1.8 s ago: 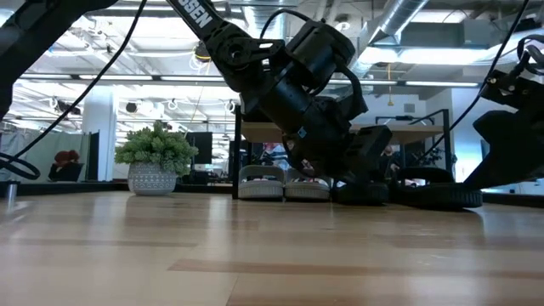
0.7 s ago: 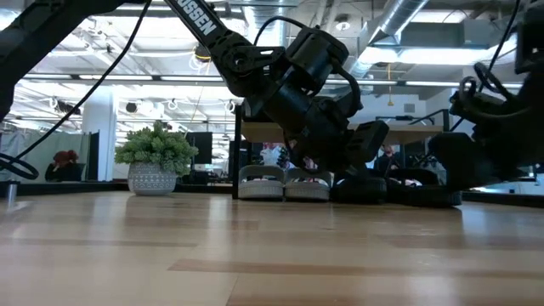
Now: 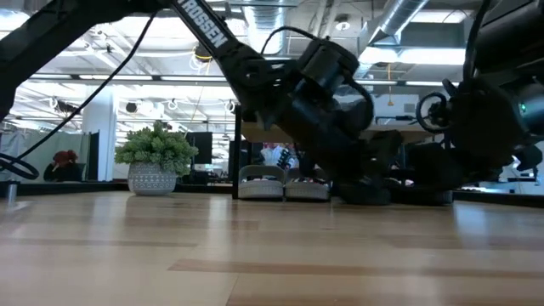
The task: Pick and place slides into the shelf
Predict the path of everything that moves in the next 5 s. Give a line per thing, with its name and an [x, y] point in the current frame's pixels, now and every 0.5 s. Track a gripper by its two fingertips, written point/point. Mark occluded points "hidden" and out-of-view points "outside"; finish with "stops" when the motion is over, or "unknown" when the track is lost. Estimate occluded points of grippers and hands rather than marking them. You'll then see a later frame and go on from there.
robot's left gripper: [382, 189]/[382, 189] [393, 179]/[393, 179] [392, 185]/[392, 185] [393, 182]/[393, 182] [398, 170]/[398, 170] [397, 182]/[397, 182] [386, 187]/[386, 187] [379, 187]/[379, 187] [380, 183]/[380, 183] [380, 183]/[380, 183] [386, 181]/[386, 181]
robot's right gripper: [438, 192]/[438, 192] [435, 181]/[435, 181] [437, 179]/[437, 179] [451, 172]/[451, 172] stops

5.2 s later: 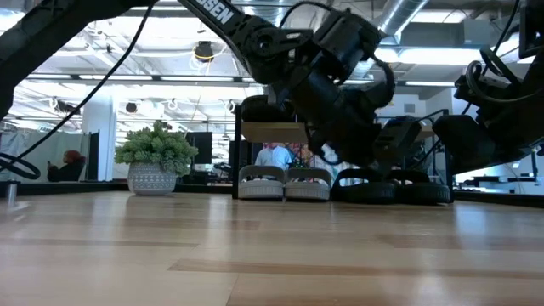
robot's left gripper: [390, 173]/[390, 173] [406, 128]/[406, 128] [376, 37]/[376, 37] outside outside outside outside outside outside [166, 38]/[166, 38] outside
robot's right gripper: [450, 174]/[450, 174] [453, 160]/[453, 160] [454, 85]/[454, 85] [450, 14]/[450, 14] outside outside outside outside outside outside outside

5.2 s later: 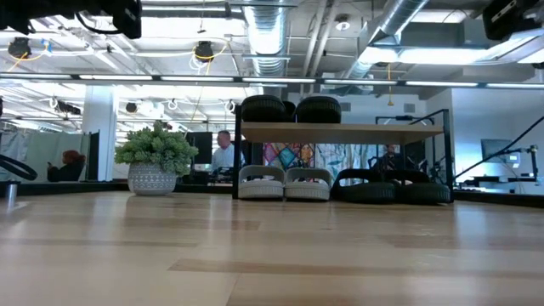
robot's right gripper: outside outside outside outside outside outside [472, 10]/[472, 10] [456, 20]/[456, 20] [446, 23]/[446, 23] [437, 41]/[437, 41] [434, 53]/[434, 53]

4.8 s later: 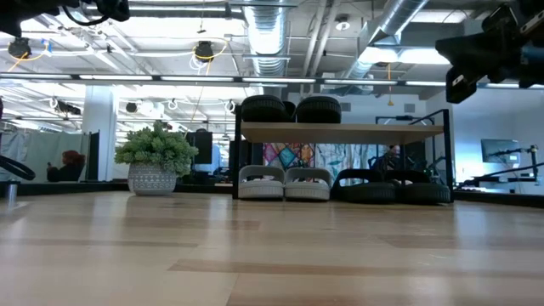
robot's left gripper: outside outside outside outside outside [125, 68]/[125, 68] [125, 81]/[125, 81] [115, 61]/[115, 61] [113, 49]/[113, 49] [117, 54]/[117, 54] [122, 59]/[122, 59]
robot's right gripper: [435, 47]/[435, 47] [433, 52]/[433, 52] [433, 51]/[433, 51] [433, 50]/[433, 50] [432, 56]/[432, 56] [431, 66]/[431, 66] [435, 70]/[435, 70] stops

